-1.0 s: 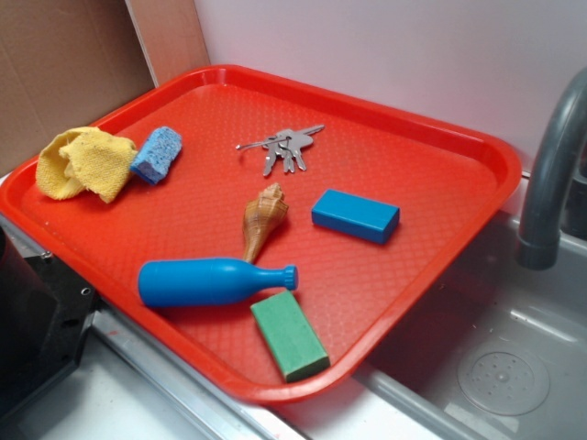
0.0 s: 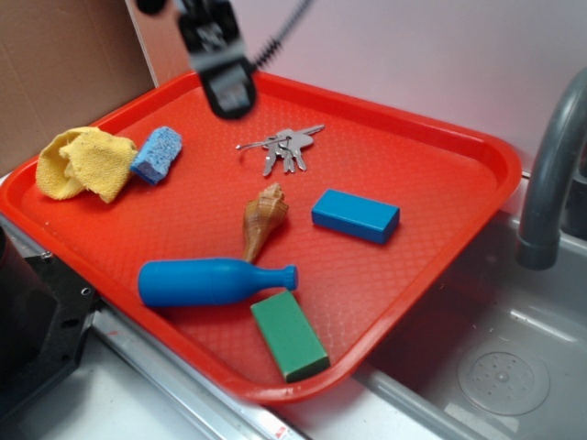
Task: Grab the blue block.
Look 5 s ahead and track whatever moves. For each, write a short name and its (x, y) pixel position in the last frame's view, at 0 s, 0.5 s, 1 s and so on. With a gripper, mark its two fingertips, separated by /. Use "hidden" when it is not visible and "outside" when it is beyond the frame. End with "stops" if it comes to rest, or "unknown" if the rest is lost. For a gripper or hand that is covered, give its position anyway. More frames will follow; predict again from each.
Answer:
blue rectangular block: (355, 216) (355, 216) (358, 214) (354, 216) (351, 213) (350, 212) (357, 208) (374, 198) (356, 187) (311, 187) (310, 187)
robot's right gripper: (240, 69)/(251, 114) (319, 181)/(309, 239) (345, 206)/(348, 265) (346, 205)/(350, 265) (331, 204)/(336, 262) (336, 136)/(308, 191) (348, 191)/(354, 245) (371, 204)/(398, 254) (343, 184)/(369, 229) (294, 167)/(317, 207) (293, 161)/(334, 194)

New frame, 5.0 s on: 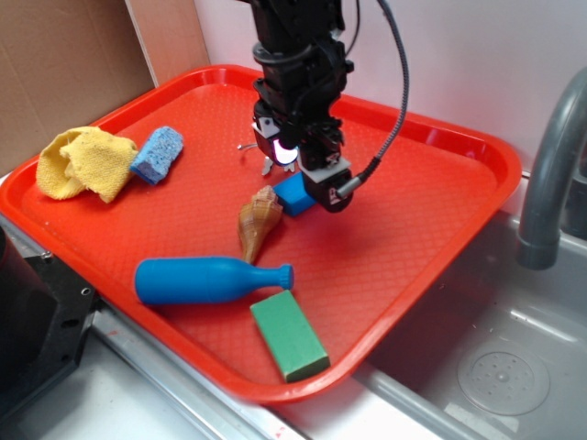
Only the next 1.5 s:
blue rectangular block: (310, 187) (294, 173) (216, 102) (139, 32)
brown conch shell: (259, 221) (252, 223) (218, 236) (185, 249)
robot's right gripper: (293, 161)/(334, 194) (308, 175)/(350, 206) (243, 130)/(277, 148) (134, 21)/(173, 19)

